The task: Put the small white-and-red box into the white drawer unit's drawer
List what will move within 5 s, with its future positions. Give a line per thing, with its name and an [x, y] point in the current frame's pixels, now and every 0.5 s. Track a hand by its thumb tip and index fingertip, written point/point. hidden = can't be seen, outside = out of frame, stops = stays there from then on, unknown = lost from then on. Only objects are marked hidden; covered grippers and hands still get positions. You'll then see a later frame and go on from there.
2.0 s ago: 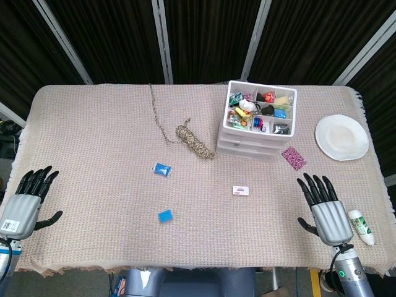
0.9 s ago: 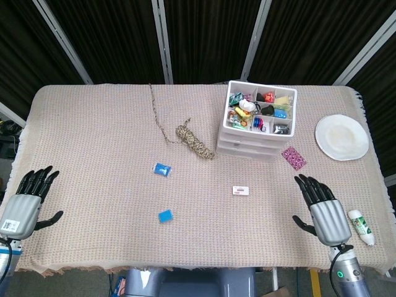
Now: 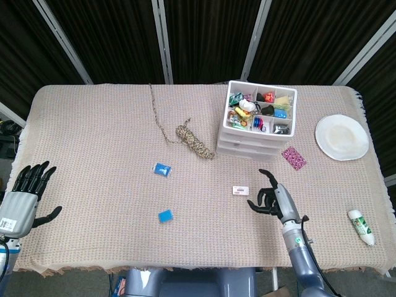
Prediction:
translucent plastic drawer: [257, 118] [257, 118] [257, 118] [257, 118] [257, 117] [257, 117] [255, 122] [255, 127] stops
right robot hand: [248, 201]/[259, 170] [223, 184]/[239, 157] [224, 170]/[243, 147] [228, 159]/[246, 140] [230, 153]/[243, 140] [231, 152]/[242, 140] [227, 159]/[238, 146] [227, 170]/[238, 154] [233, 175]/[243, 152] [245, 174]/[254, 148] [259, 170]/[266, 146]

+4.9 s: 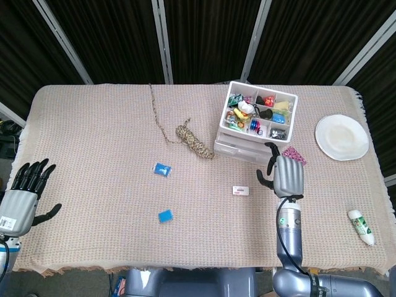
translucent plastic drawer: [255, 127] [255, 127] [253, 134] [252, 143] [251, 147] stops
right robot hand: [258, 170]/[265, 144] [262, 171]/[268, 152] [262, 176]/[266, 160] [264, 181]/[267, 168] [262, 186]/[265, 167] [257, 196]/[262, 164] [249, 217]/[246, 186] [253, 211]/[252, 182] [251, 208]/[251, 182] [245, 203]/[246, 183] [243, 199]/[244, 184]

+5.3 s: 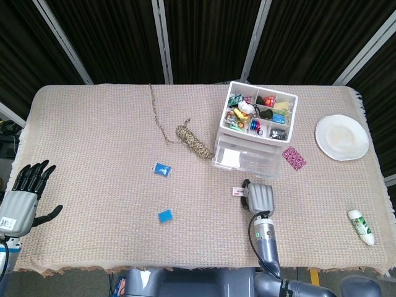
small white-and-red box: [240, 192] [239, 197] [244, 195] [251, 169] [258, 155] [257, 158] [257, 160] [257, 160] [257, 159] [258, 156] [260, 146]
translucent plastic drawer: [251, 148] [251, 148] [251, 148] [251, 148] [251, 148] [251, 148] [251, 148] [251, 148] [251, 148] [252, 144] [254, 134]
right robot hand: [243, 197]/[243, 185] [242, 203]/[242, 190] [247, 201]/[247, 187] [254, 175]/[255, 162] [261, 162]/[264, 144] [255, 169]/[258, 143] [263, 185]/[253, 165] [271, 200]/[249, 188] [264, 199]/[243, 188] [262, 188]/[243, 176] [264, 177]/[246, 165]

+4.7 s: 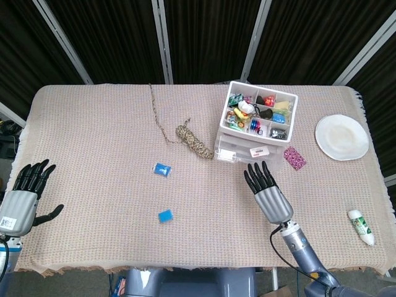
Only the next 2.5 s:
small white-and-red box: [259, 152] [260, 143] hidden hidden hidden hidden
translucent plastic drawer: [253, 139] [255, 130] [257, 120] stops
right robot hand: [264, 183]/[245, 171] [264, 173]/[247, 160] [267, 165]/[252, 152] [267, 170]/[250, 157] [277, 189]/[264, 164] [291, 212]/[289, 169]

